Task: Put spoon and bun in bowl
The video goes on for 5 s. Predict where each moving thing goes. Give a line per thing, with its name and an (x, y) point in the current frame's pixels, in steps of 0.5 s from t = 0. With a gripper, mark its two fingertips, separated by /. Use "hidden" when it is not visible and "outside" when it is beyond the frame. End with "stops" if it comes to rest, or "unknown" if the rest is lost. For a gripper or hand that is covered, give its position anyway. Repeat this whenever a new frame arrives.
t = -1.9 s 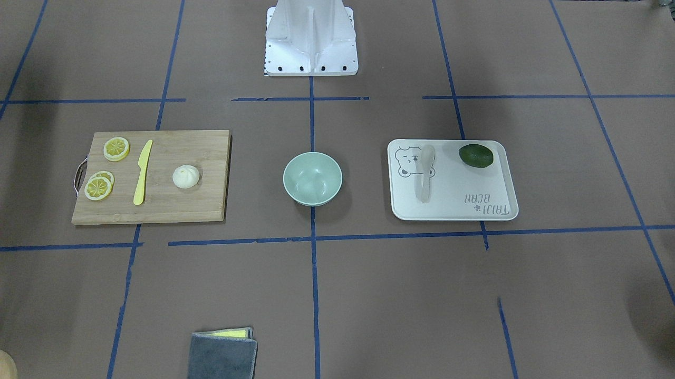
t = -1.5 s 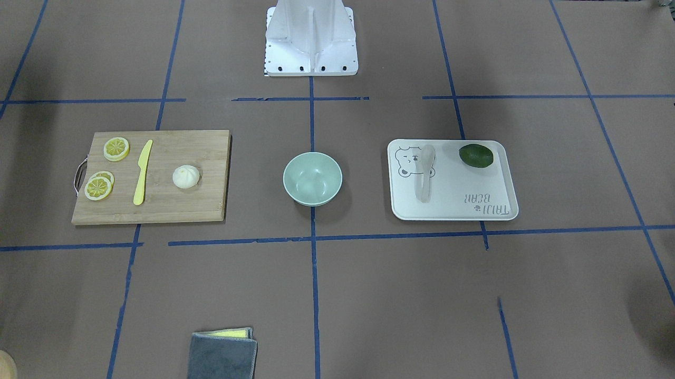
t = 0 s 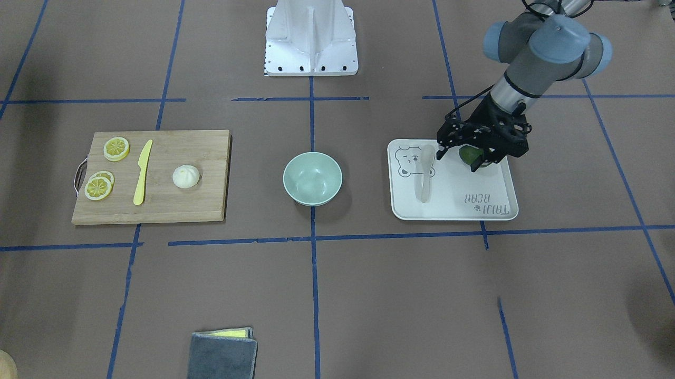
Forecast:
white spoon: (425, 173) (425, 173) (425, 173) (424, 173) (411, 173) (398, 173) (351, 172) (303, 172) (300, 182) (299, 187) (299, 187)
robot's left gripper: (473, 169)/(441, 157) (445, 184)/(413, 177) (442, 187)/(415, 182) (439, 186)/(415, 181) (430, 184)/(419, 182) (398, 180)/(391, 178) (329, 169)/(322, 166) (302, 176)/(294, 172) (317, 179)/(291, 166) (371, 179)/(336, 162) (448, 176)/(411, 160)
robot's right gripper: outside outside outside outside outside outside outside outside outside (18, 150)/outside (144, 175)/(108, 175)

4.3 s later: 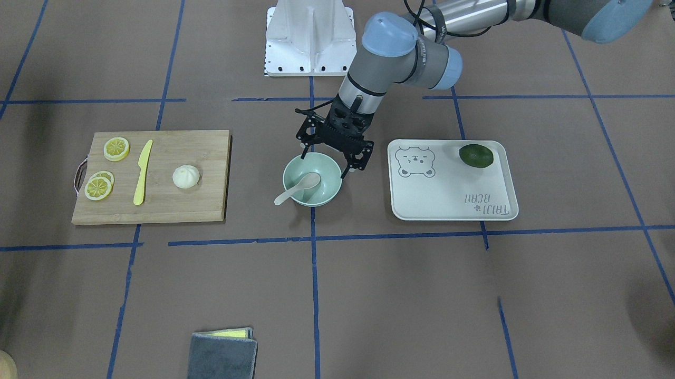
round white bun: (186, 177) (186, 177) (186, 177) (186, 177) (188, 177) (220, 174) (263, 173) (291, 176) (320, 179) (326, 180) (326, 180)
robot's left gripper: (341, 176)/(306, 159) (410, 179)/(374, 162) (481, 174)/(443, 157) (491, 174)/(452, 156) (491, 174)/(451, 156) (490, 174)/(451, 156) (490, 174)/(451, 156) (490, 174)/(451, 157) (491, 175)/(452, 157) (501, 175)/(462, 158) (557, 176)/(516, 158)
robot's right gripper: outside (81, 168)/(43, 171) (186, 174)/(150, 174) (204, 176)/(169, 174) (196, 177)/(177, 176) (210, 170)/(205, 169) (283, 173)/(279, 172) (312, 179)/(307, 178) (323, 176)/(295, 170) (247, 171)/(213, 164) (80, 173)/(39, 175)

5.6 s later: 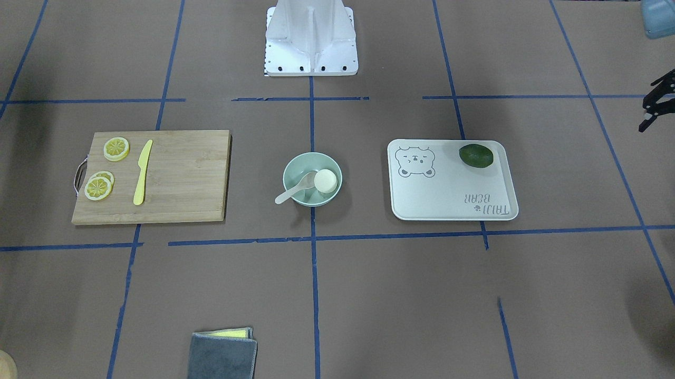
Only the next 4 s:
robot's left gripper: outside/(642, 131) outside/(663, 124) outside outside outside outside stops

